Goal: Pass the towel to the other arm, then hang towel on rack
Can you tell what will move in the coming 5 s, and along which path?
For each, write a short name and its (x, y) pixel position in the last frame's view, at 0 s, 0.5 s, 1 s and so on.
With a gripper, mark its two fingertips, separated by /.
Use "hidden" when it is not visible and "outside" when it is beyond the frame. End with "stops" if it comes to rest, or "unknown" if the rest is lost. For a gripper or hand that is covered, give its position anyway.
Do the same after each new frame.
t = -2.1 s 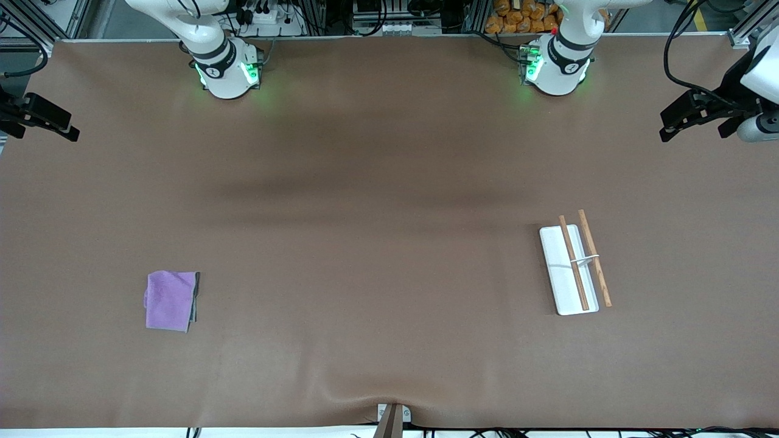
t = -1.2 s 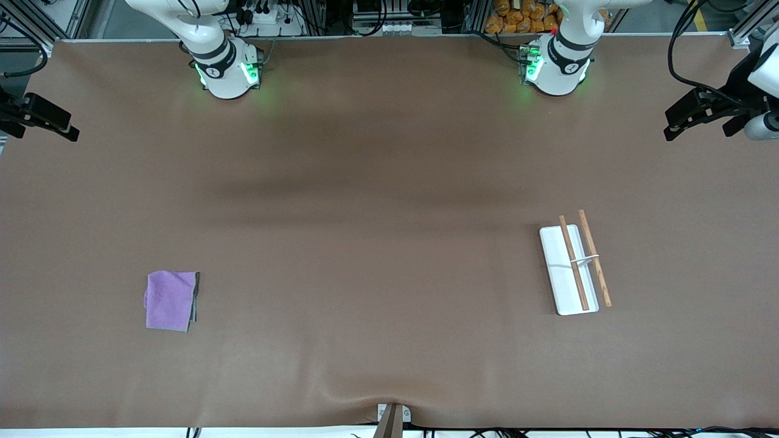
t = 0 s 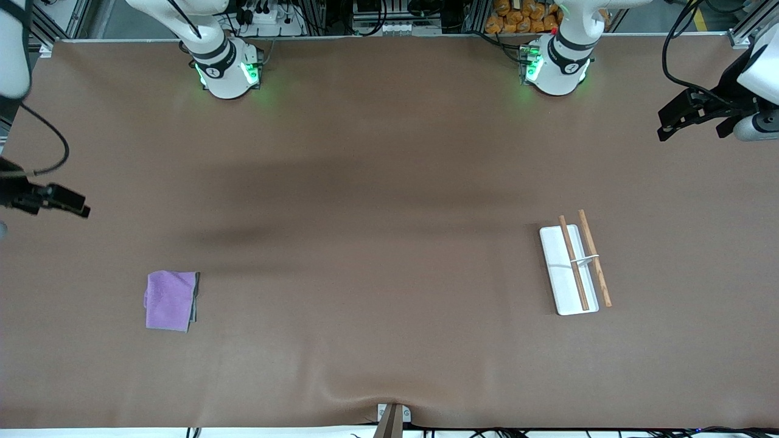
purple towel: (172, 301) (172, 301) (172, 301) (172, 301) (172, 301) (173, 301) (171, 302) (165, 303) (169, 295) (222, 278) (300, 255)
robot's left gripper: (662, 137)/(716, 133) (662, 137)/(716, 134) (661, 139)/(715, 135) (661, 139)/(715, 135) (653, 137)/(707, 135) (654, 138)/(708, 135) (654, 138)/(708, 135) (655, 138)/(709, 135) (656, 137)/(711, 135) (656, 138)/(710, 134) (636, 149)/(682, 141)
robot's right gripper: (39, 209)/(86, 212) (60, 257)/(105, 256) (86, 291)/(127, 287) (116, 294)/(152, 290) (134, 301)/(167, 298) (147, 301)/(168, 299) (158, 301)/(159, 301) (145, 304)/(145, 304) (147, 289)/(148, 289) (208, 275)/(209, 275) (291, 245)/(292, 244)

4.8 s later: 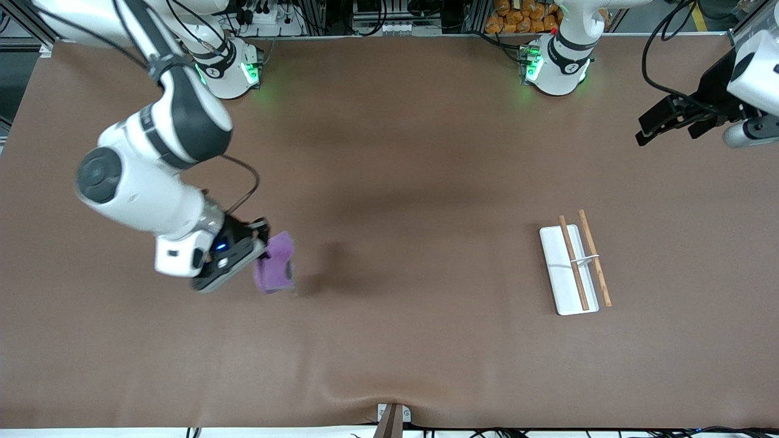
purple towel: (275, 263) (358, 237) (406, 222) (419, 219) (421, 220) (420, 220) (420, 220) (420, 220) (421, 220) (447, 226) (504, 236)
robot's left gripper: (640, 142)/(688, 135) (618, 170)/(658, 159) (594, 191)/(629, 175) (541, 202)/(574, 183) (501, 215)/(526, 187) (471, 224)/(486, 189) (453, 226)/(463, 191) (447, 217)/(452, 196) (450, 211)/(450, 210) (470, 219)/(470, 218) (509, 215)/(510, 214)
robot's right gripper: (267, 256)/(267, 255) (356, 217)/(357, 216) (410, 199)/(411, 198) (419, 199)/(419, 198) (419, 200)/(420, 200) (419, 200)/(420, 200) (420, 200)/(420, 199) (420, 200)/(420, 199) (420, 200)/(420, 199) (420, 202)/(422, 197) (384, 229)/(401, 199)

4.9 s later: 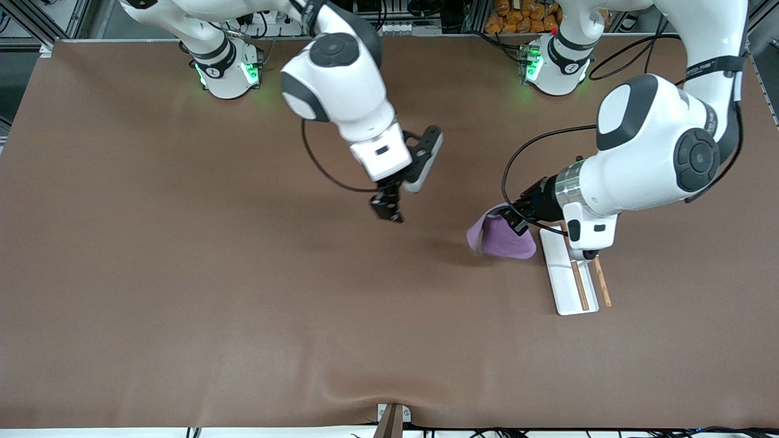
purple towel: (502, 236) (519, 238) (526, 240) (539, 245) (564, 249) (581, 251) (588, 251) (591, 252) (586, 253) stops
robot's left gripper: (503, 214)/(504, 214) (535, 222)/(536, 221) (548, 228)/(549, 228) (565, 234)/(566, 234) (596, 241)/(597, 241) (624, 246)/(624, 246) (644, 247)/(645, 247) (651, 247)/(652, 247) (656, 247)/(679, 247) (679, 224)/(718, 225) (679, 197)/(730, 195)
robot's right gripper: (399, 221)/(411, 194) (286, 273)/(318, 241) (177, 282)/(221, 255) (109, 226)/(160, 204) (24, 178)/(79, 170) (12, 143)/(67, 143) (23, 136)/(74, 138) stops

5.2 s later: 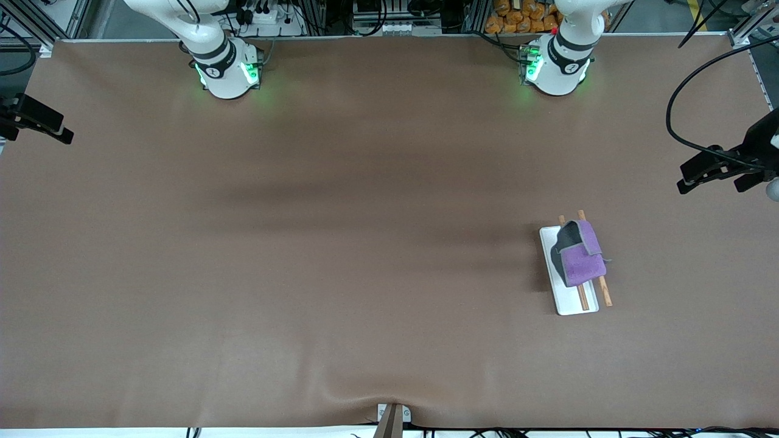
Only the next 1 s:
robot's left gripper: (682, 190)/(734, 188) (678, 169)/(733, 166) (673, 152)/(728, 149)

